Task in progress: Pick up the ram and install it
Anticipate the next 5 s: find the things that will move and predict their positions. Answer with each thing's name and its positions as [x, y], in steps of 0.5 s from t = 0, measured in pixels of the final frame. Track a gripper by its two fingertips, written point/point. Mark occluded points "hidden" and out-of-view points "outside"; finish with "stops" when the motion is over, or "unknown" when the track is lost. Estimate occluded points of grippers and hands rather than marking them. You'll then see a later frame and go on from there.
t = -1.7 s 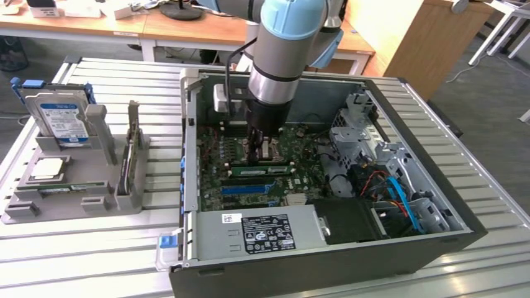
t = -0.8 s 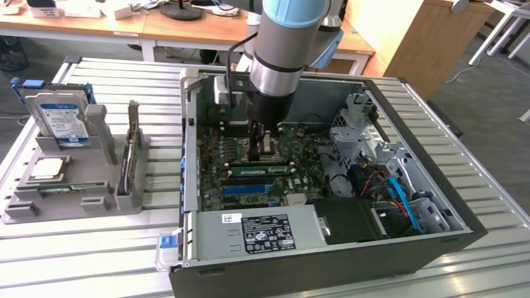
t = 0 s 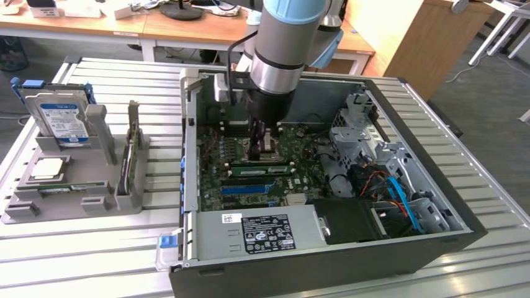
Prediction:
black robot gripper: [253, 160]/[254, 156] [254, 159]/[254, 156] [255, 158]/[255, 155] [257, 158]/[257, 155] [260, 158]/[260, 155] [262, 158]/[262, 155] [265, 158]/[265, 155] [267, 158]/[267, 155] stops

